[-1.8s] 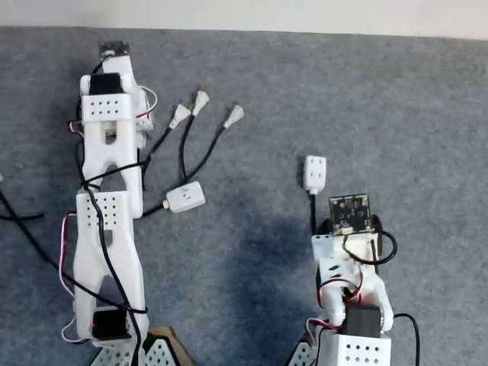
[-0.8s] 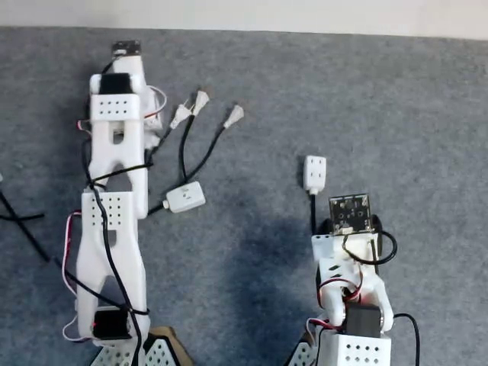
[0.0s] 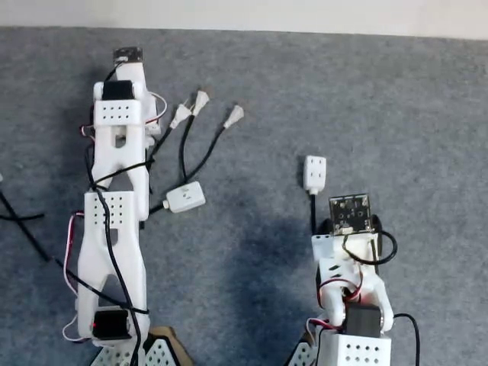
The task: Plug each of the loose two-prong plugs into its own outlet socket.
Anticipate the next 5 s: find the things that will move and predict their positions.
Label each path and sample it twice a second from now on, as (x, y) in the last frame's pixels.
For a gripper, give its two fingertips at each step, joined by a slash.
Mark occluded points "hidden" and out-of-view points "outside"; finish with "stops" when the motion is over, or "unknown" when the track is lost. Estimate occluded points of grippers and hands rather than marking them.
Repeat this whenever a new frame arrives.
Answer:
white two-prong plug with black cord: (189, 133) (189, 133) (189, 133) (189, 133) (189, 133) (189, 133) hidden (189, 133) (189, 133) (189, 133) (171, 128)
left gripper: (141, 143)/(153, 144) (156, 184)/(165, 195) (169, 220)/(175, 238) (175, 231)/(178, 253) (180, 242)/(180, 267) (185, 244)/(187, 280) (167, 184)/(192, 212) (143, 175)/(161, 176) (133, 169)/(149, 163) (156, 135)/(180, 132) (164, 125)/(177, 122)
right gripper: (339, 229)/(349, 228) (338, 229)/(348, 228) (336, 229)/(346, 228) (336, 229)/(346, 228) (336, 229)/(346, 228) (336, 229)/(346, 228) (337, 229)/(347, 228) (337, 226)/(347, 225) (310, 193)/(321, 191) (312, 221)/(324, 218) (312, 231)/(323, 228)

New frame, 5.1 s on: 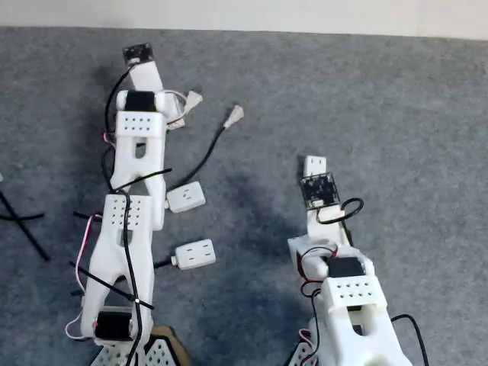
white two-prong plug with black cord: (159, 145) (173, 148) (194, 161) (237, 212) (263, 242) stops
white two-prong plug with black cord: (167, 127) (178, 138) (196, 156) (236, 206) (261, 236) (261, 236) (261, 236) (257, 234) (259, 237) (269, 246) (265, 246)
left gripper: (165, 124)/(175, 122) (177, 125)/(187, 125) (195, 130)/(206, 133) (230, 156)/(250, 166) (205, 167)/(230, 175) (128, 173)/(151, 167) (115, 191)/(136, 181) stops
right gripper: (311, 231)/(323, 229) (322, 228)/(333, 227) (334, 226)/(345, 226) (351, 228)/(362, 229) (339, 221)/(351, 221) (290, 205)/(310, 207) (270, 197)/(293, 207) (273, 193)/(287, 205) (272, 197)/(283, 204) (274, 203)/(287, 207) (269, 203)/(282, 206)

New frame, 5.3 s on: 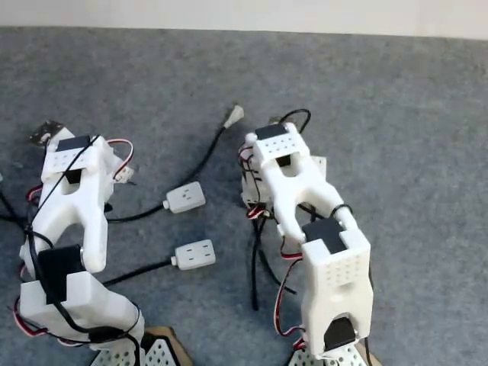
white two-prong plug with black cord: (261, 246) (274, 242) (280, 240) (284, 239) (285, 239) (285, 239) (287, 239) (281, 223) (271, 202) hidden hidden
left gripper: (113, 192)/(135, 182) (113, 192)/(135, 182) (113, 192)/(135, 182) (113, 192)/(135, 182) (114, 191)/(136, 181) (115, 191)/(137, 181) (116, 191)/(138, 181) (116, 191)/(137, 180) (119, 189)/(143, 175) (140, 171)/(175, 156) (147, 181)/(190, 162)
right gripper: (264, 204)/(277, 206) (273, 198)/(286, 199) (275, 197)/(288, 196) (277, 196)/(290, 194) (279, 195)/(292, 194) (278, 196)/(291, 195) (280, 197)/(293, 196) (269, 180)/(282, 178) (250, 167)/(262, 163) (241, 216)/(251, 208) (234, 237)/(243, 228)

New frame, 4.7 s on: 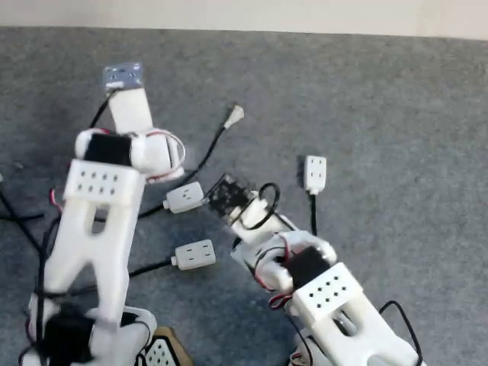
left gripper: (149, 164)/(188, 149) (145, 192)/(191, 172) (145, 216)/(195, 194) (154, 224)/(204, 215) (156, 225)/(208, 215) (160, 228)/(214, 219) (164, 230)/(219, 222) (159, 228)/(212, 213) (154, 225)/(204, 203) stops
right gripper: (238, 235)/(247, 226) (232, 239)/(241, 230) (225, 242)/(234, 233) (216, 244)/(225, 234) (217, 229)/(226, 220) (218, 221)/(229, 210) (244, 213)/(262, 202) (270, 203)/(295, 193) (259, 208)/(283, 198) (241, 223)/(263, 211) (241, 220)/(263, 208)

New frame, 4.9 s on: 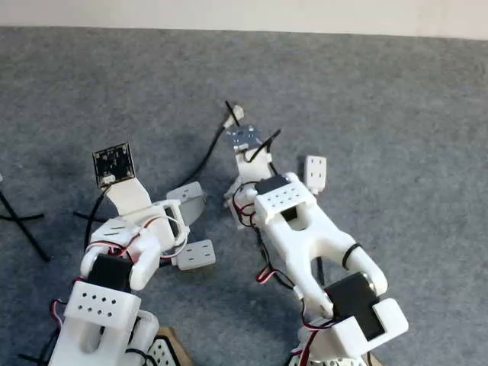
left gripper: (153, 225)/(204, 201) (153, 225)/(204, 201) (153, 225)/(204, 201) (153, 225)/(204, 201) (153, 225)/(204, 201) (153, 225)/(204, 201) (152, 224)/(204, 201) (151, 224)/(204, 200) (152, 224)/(208, 205) (154, 224)/(214, 212) (156, 225)/(220, 218)
right gripper: (241, 220)/(263, 208) (243, 220)/(265, 210) (246, 218)/(265, 208) (251, 216)/(268, 208) (247, 221)/(261, 208) (246, 218)/(257, 209) (243, 215)/(254, 207) (240, 213)/(251, 205) (235, 213)/(246, 206) (231, 214)/(241, 206) (226, 215)/(236, 207)

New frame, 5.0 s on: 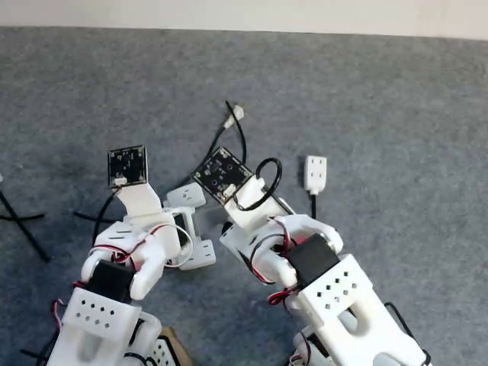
white two-prong plug with black cord: hidden hidden hidden hidden hidden (271, 236) hidden hidden (233, 210) (226, 206) (224, 210)
left gripper: (156, 225)/(220, 218) (159, 227)/(225, 219) (153, 224)/(214, 213) (100, 220)/(140, 184) (120, 220)/(169, 191) (146, 221)/(202, 204) (151, 227)/(212, 220) (141, 227)/(197, 212) (115, 222)/(155, 191) (105, 222)/(143, 189) (91, 220)/(124, 183)
right gripper: (226, 215)/(236, 207) (228, 214)/(238, 206) (230, 211)/(240, 203) (191, 192)/(199, 182) (192, 207)/(201, 197) (216, 227)/(225, 218) (219, 222)/(228, 213) (213, 221)/(221, 211) (200, 229)/(204, 217) (202, 244)/(199, 232) (203, 249)/(199, 236)

